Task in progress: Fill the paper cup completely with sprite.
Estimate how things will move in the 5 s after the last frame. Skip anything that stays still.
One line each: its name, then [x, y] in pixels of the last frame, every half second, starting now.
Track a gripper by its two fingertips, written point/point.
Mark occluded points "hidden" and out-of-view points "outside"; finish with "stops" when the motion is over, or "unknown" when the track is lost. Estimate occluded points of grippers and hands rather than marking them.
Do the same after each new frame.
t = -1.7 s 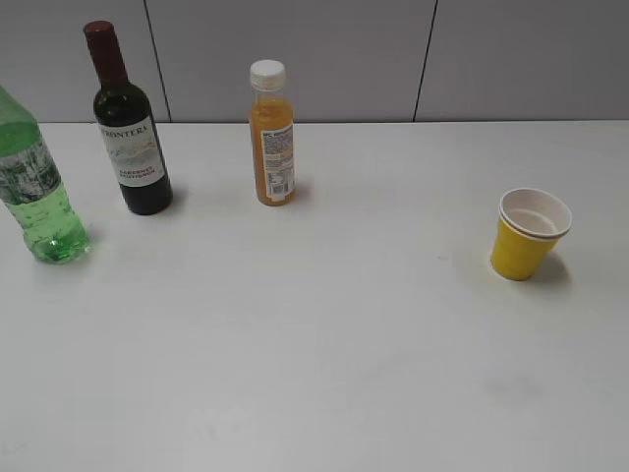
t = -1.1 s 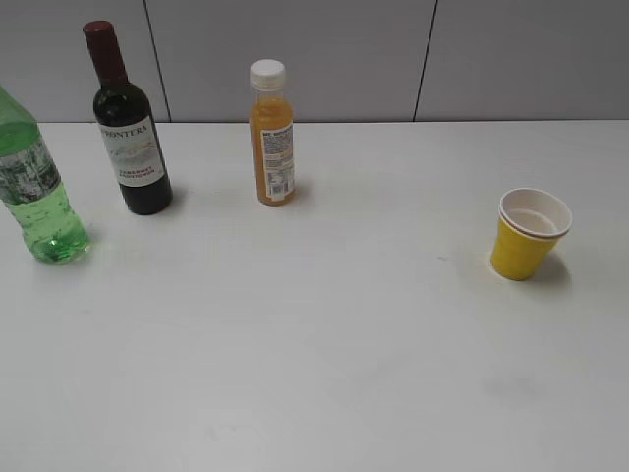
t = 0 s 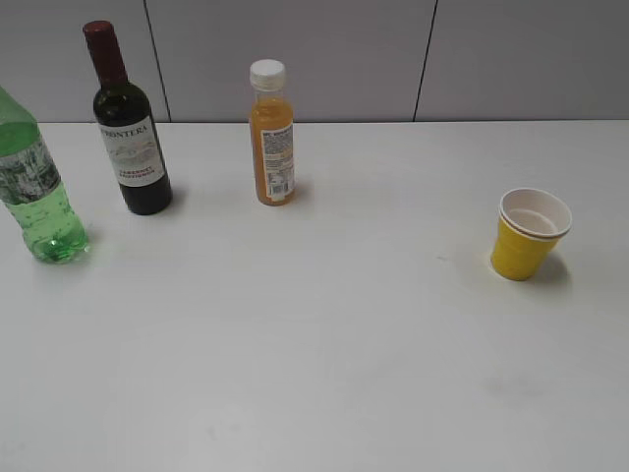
robot's right gripper: outside outside outside outside outside outside [616, 184]/outside [589, 216]/outside [550, 298]/[615, 290] [527, 283]/[588, 278] [511, 266]/[569, 261]

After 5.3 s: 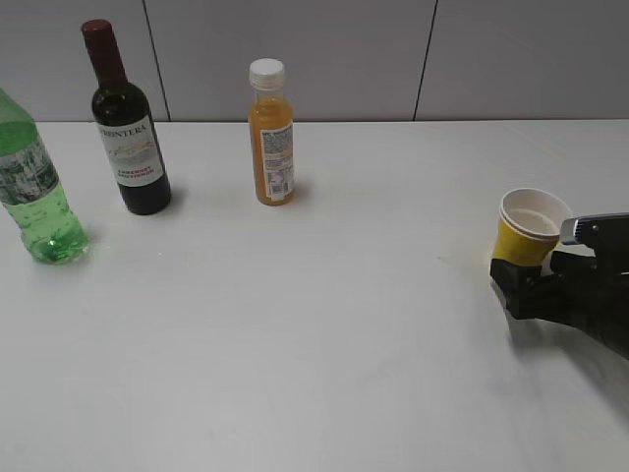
yellow paper cup: [529, 234] [529, 234] [529, 234] [533, 231] [535, 227] [478, 225] [432, 223] [329, 232] [283, 252] [276, 267] [276, 274]
robot's right gripper: [505, 267]/[560, 262] [497, 261]/[549, 255] [492, 252]/[540, 246] [497, 251]/[535, 246] [499, 246]/[533, 241] [445, 250]/[473, 232] [394, 255]/[413, 228] [277, 257]/[292, 224] [245, 283]/[257, 249] [248, 310]/[259, 277] [245, 317]/[262, 267]

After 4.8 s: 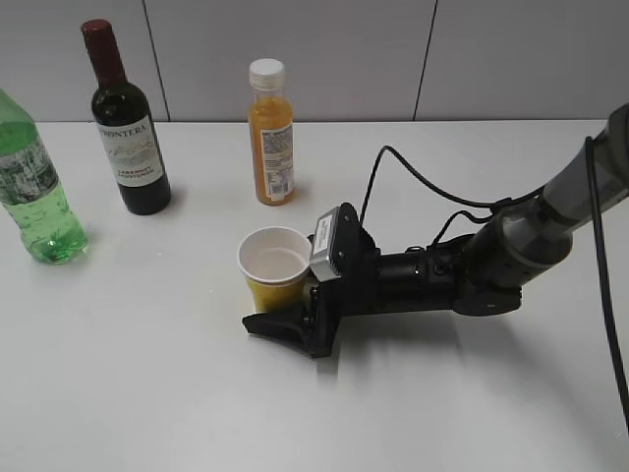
robot's right gripper: [245, 317]/[261, 268] [257, 321]/[274, 272] [313, 306]/[332, 261] [353, 261]/[376, 220] [427, 131]/[476, 110] [496, 153]/[552, 149] [500, 131]/[551, 132] [558, 99]/[615, 93] [577, 84]/outside [626, 205]/outside outside

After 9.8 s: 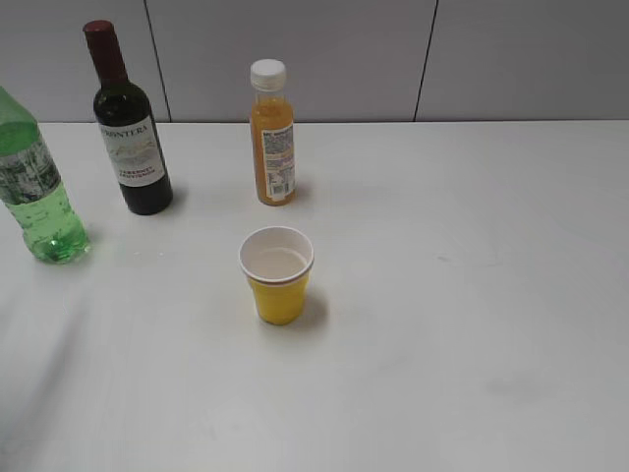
green Sprite bottle: [27, 175] [27, 175] [27, 173] [29, 169] [30, 166] [30, 165] [32, 160] [29, 164] [38, 174] [59, 184] [81, 195]
robot's left gripper: outside outside outside/[31, 171] outside/[53, 154] [9, 148]/[71, 151] [5, 154]/[65, 154] [17, 151]/[71, 151] [24, 154]/[66, 153] [14, 160]/[60, 165] [50, 157]/[99, 171] [69, 184]/[119, 202]

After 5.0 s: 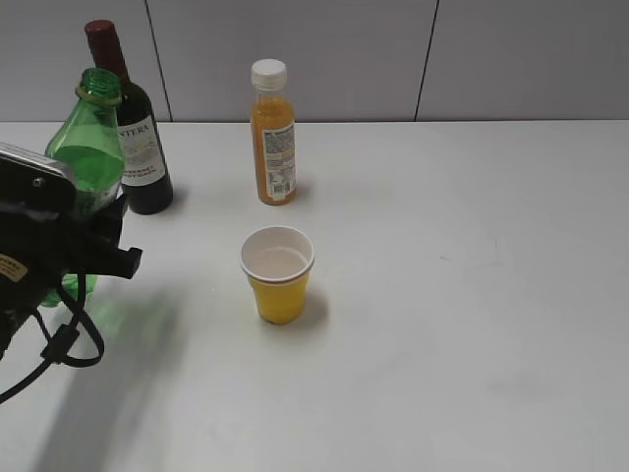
green Sprite bottle: [81, 195] [85, 190] [97, 188] [118, 190] [120, 195] [119, 196] [121, 194] [127, 199] [134, 208] stops
robot's left gripper: [69, 184]/[119, 202] [67, 171]/[113, 201] [79, 145]/[120, 181] [112, 157]/[141, 197] [118, 158]/[139, 200] [115, 158]/[134, 200] [116, 154]/[134, 197] [135, 166]/[146, 207] stops

